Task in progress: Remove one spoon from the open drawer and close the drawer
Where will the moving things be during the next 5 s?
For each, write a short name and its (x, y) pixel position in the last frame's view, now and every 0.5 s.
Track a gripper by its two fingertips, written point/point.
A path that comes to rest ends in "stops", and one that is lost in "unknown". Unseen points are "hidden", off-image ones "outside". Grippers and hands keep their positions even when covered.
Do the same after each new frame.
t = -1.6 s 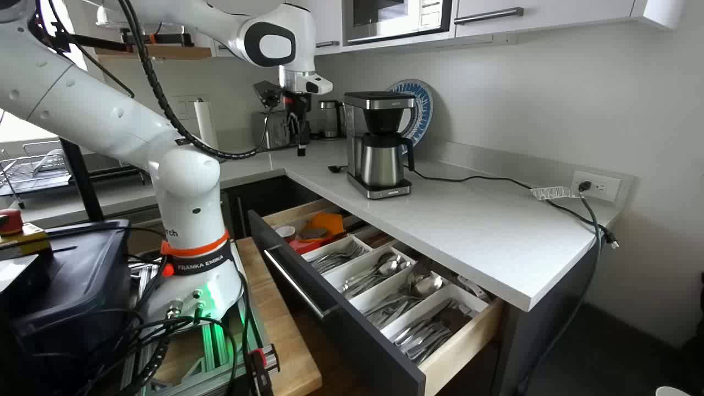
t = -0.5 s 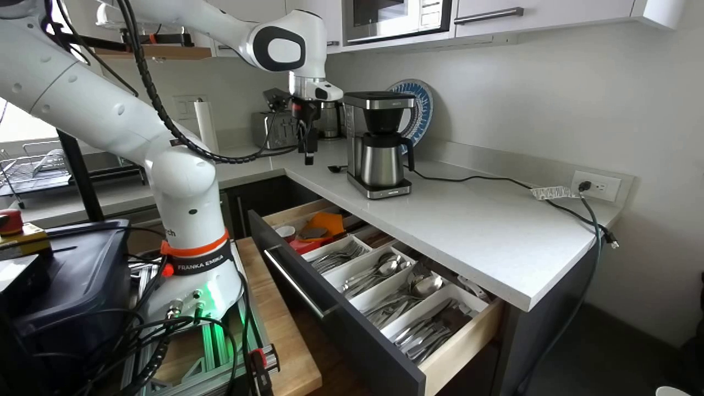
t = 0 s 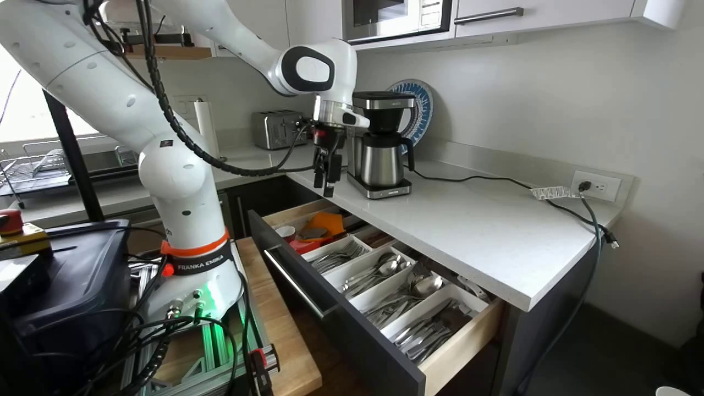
gripper: (328, 197)/(319, 189) (354, 223)/(338, 211) (355, 222)/(340, 210) (372, 222)/(352, 210) (372, 241)/(350, 229) (364, 268)/(343, 254) (364, 272)/(345, 257) (368, 278)/(352, 263) (370, 280)/(358, 270) (372, 280)/(362, 272) (370, 278)/(369, 277)

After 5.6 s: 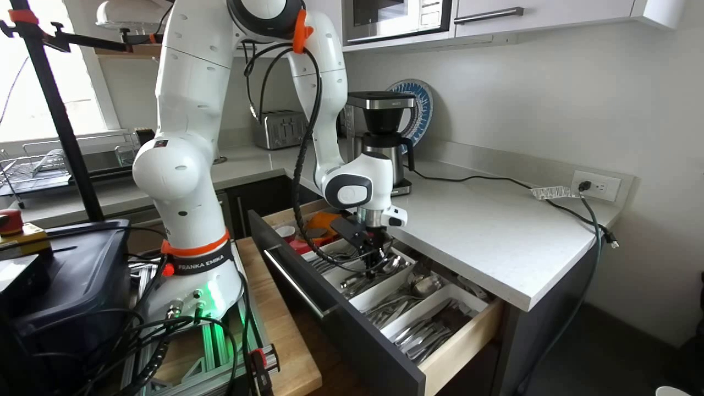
silver spoon: (374, 274) (372, 273) (372, 271) (376, 264) (383, 257) (405, 229) (417, 200) (423, 191) (425, 200) (427, 208) (428, 213)
gripper: (371, 278)/(369, 276) (363, 273)/(362, 271) (365, 268)/(364, 266) (369, 259)/(368, 257) (375, 256)/(375, 254) (404, 233)/(402, 231) (421, 197)/(419, 197) (425, 189)/(423, 189) (428, 200)/(426, 200) (431, 208)/(429, 207) (432, 213)/(429, 212)

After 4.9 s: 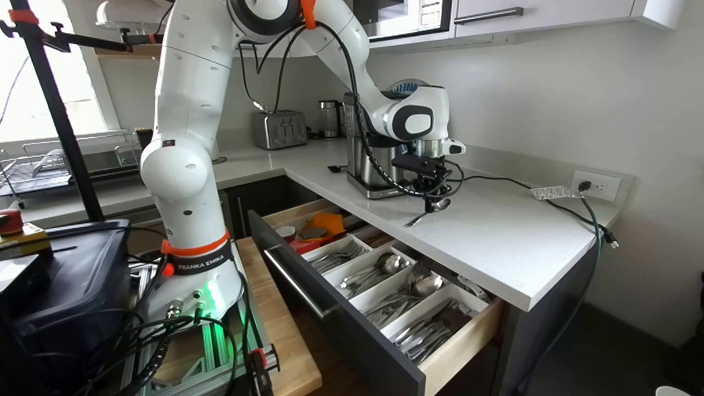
dark gray cutlery drawer: (364, 284) (364, 284) (364, 284) (364, 284) (364, 284) (364, 284) (365, 283) (372, 279) (383, 272) (392, 267) (397, 264)
gripper: (431, 212)/(429, 211) (435, 214)/(425, 210) (429, 218)/(408, 206) (402, 253)/(388, 233) (368, 291)/(370, 264) (344, 314)/(355, 284) (347, 315)/(360, 285) (358, 311)/(369, 279) (374, 301)/(380, 268) (388, 291)/(389, 258) (402, 278)/(397, 247)

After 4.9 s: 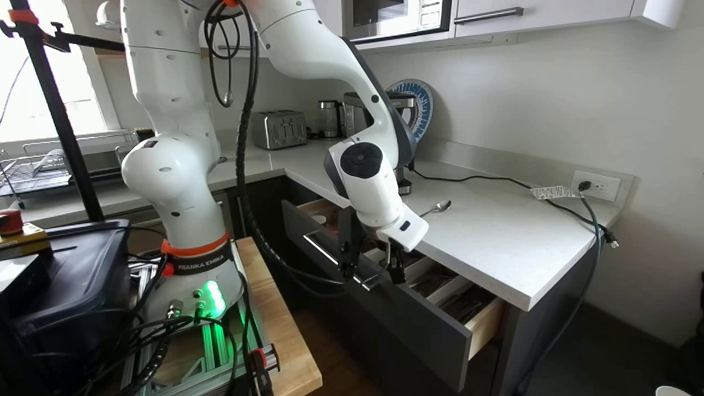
dark gray cutlery drawer: (397, 264) (397, 264) (397, 264) (397, 264) (398, 263) (402, 262) (406, 259) (410, 257) (413, 254) (417, 252) (419, 251)
gripper: (401, 279)/(396, 248) (404, 276)/(396, 246) (403, 280)/(394, 250) (387, 289)/(379, 259) (391, 281)/(383, 252) (396, 280)/(386, 252) (402, 272)/(390, 246) (404, 273)/(391, 246) (411, 268)/(396, 243) (415, 264)/(399, 240) (418, 262)/(400, 238)

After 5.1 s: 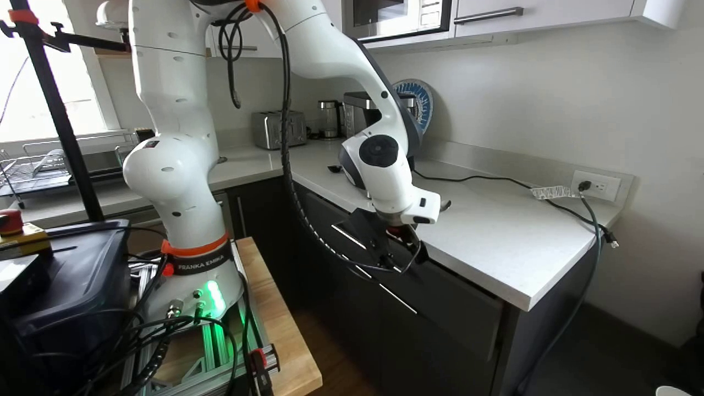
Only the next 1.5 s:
gripper: (418, 261)/(399, 237) (409, 258)/(389, 235) (407, 234)/(383, 216) (390, 183)/(365, 170)

